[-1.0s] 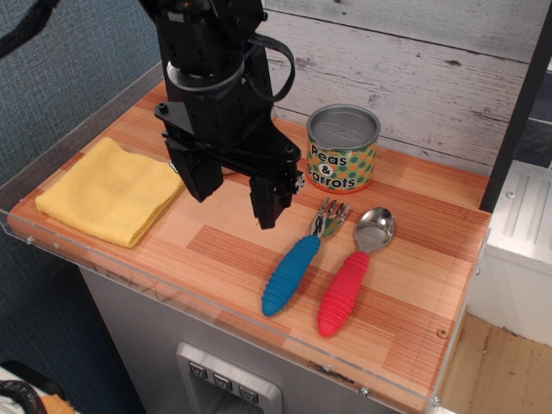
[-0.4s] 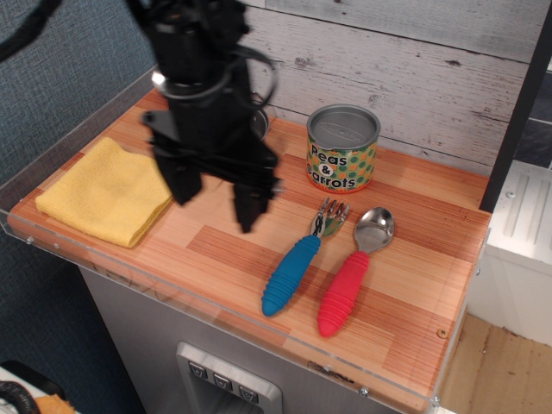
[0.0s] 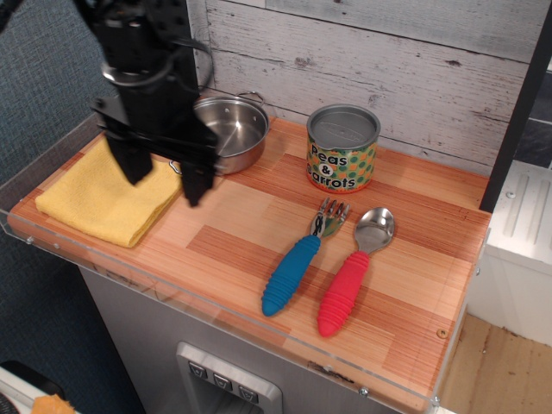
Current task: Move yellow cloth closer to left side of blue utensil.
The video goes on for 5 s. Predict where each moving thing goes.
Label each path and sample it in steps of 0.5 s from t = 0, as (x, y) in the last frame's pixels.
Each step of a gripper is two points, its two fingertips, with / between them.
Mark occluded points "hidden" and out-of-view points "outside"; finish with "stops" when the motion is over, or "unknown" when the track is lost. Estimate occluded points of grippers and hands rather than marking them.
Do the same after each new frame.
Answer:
yellow cloth: (115, 191) (115, 191) (115, 191) (115, 191) (115, 191) (122, 195) (129, 199) (160, 212) (195, 223) (209, 229) (221, 235)
black robot gripper: (135, 183)/(193, 205) (92, 160)/(142, 181) (74, 168)/(108, 187) (82, 178)/(94, 185) (103, 198)/(110, 202) (116, 207)/(124, 212) (129, 217)/(138, 222) (159, 231)/(168, 235) (193, 241)/(202, 247) (208, 247)/(216, 252) (220, 254)/(229, 259)

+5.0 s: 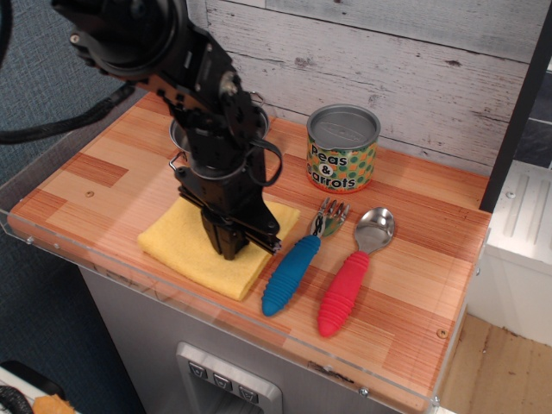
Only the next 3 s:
black robot gripper: (220, 254)/(229, 259) (222, 253)/(233, 259) (214, 241)/(235, 251) (198, 195)/(250, 214) (175, 145)/(239, 161) (144, 93)/(209, 106) (103, 72)/(167, 82)

